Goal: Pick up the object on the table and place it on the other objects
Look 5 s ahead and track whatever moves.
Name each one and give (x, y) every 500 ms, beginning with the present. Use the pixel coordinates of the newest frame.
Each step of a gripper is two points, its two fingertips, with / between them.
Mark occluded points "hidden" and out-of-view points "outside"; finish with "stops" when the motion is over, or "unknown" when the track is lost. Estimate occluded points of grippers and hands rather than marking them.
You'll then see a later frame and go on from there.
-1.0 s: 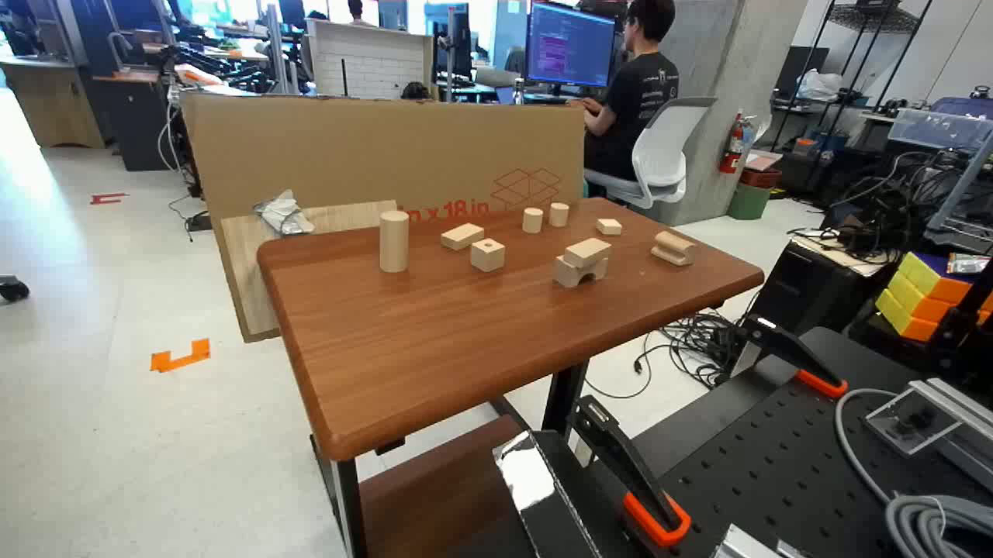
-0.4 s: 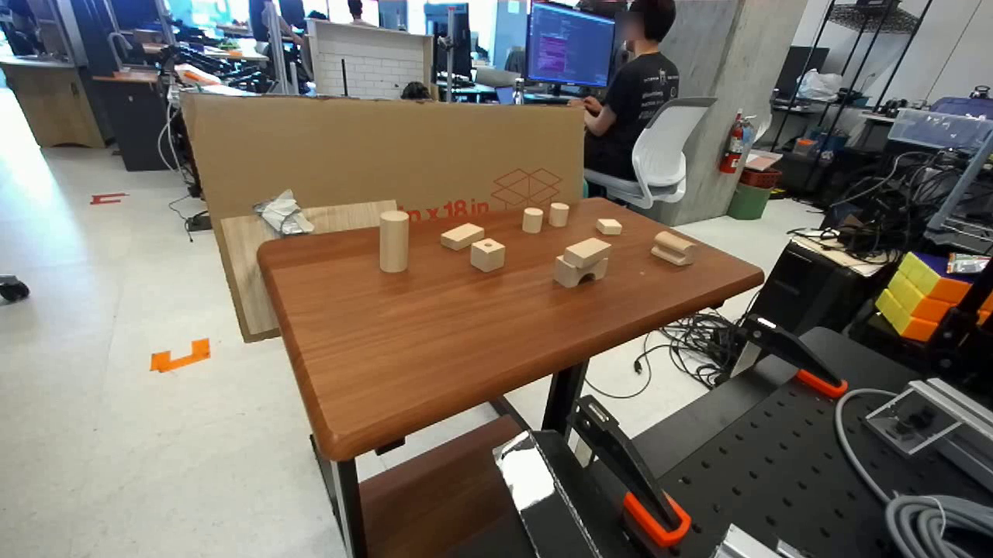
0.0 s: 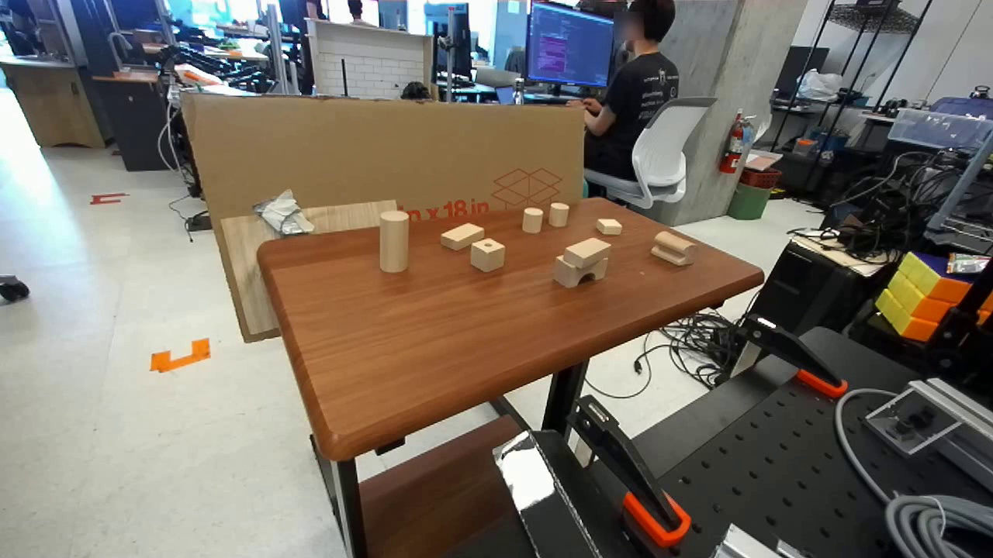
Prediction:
gripper: outside outside (850, 23)/(813, 34) (759, 88)/(709, 88) (703, 137)/(653, 132) (671, 169)/(624, 167) (639, 196)/(592, 196) (630, 209)/(583, 210) (631, 216)/(584, 219) (625, 230)/(587, 234) (616, 230)/(599, 231)

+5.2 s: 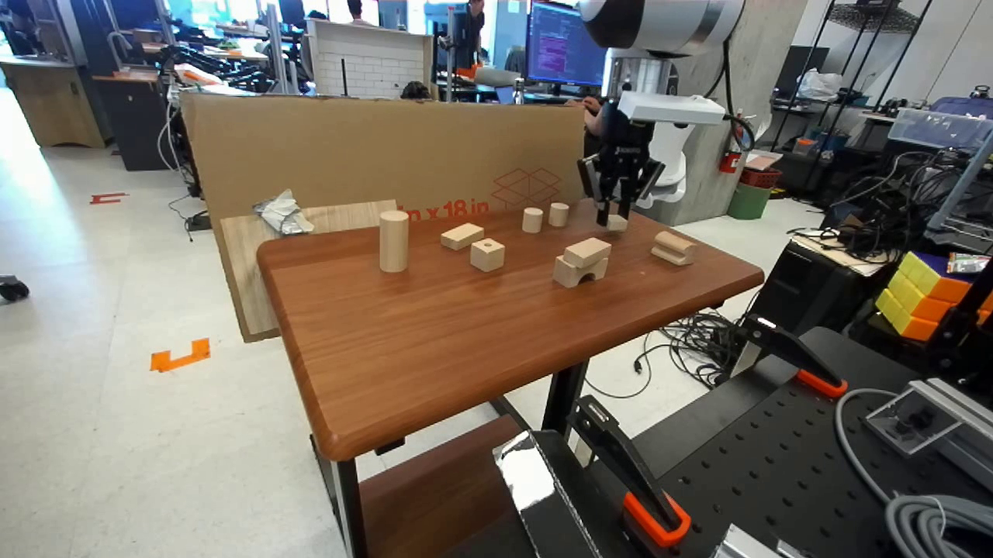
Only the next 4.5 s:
small flat wooden block: (614, 223) (591, 211) (568, 198) (570, 221) (583, 228) (593, 229) (600, 232) (604, 236) (601, 238) (596, 239)
gripper: (622, 226)/(605, 227) (616, 196)/(598, 197) (572, 201)/(553, 204) (572, 225)/(554, 229) (587, 232)/(569, 238) (595, 227)/(578, 234) (602, 232)/(585, 239) (607, 236)/(591, 243) (606, 238)/(590, 246) (606, 222)/(573, 239)

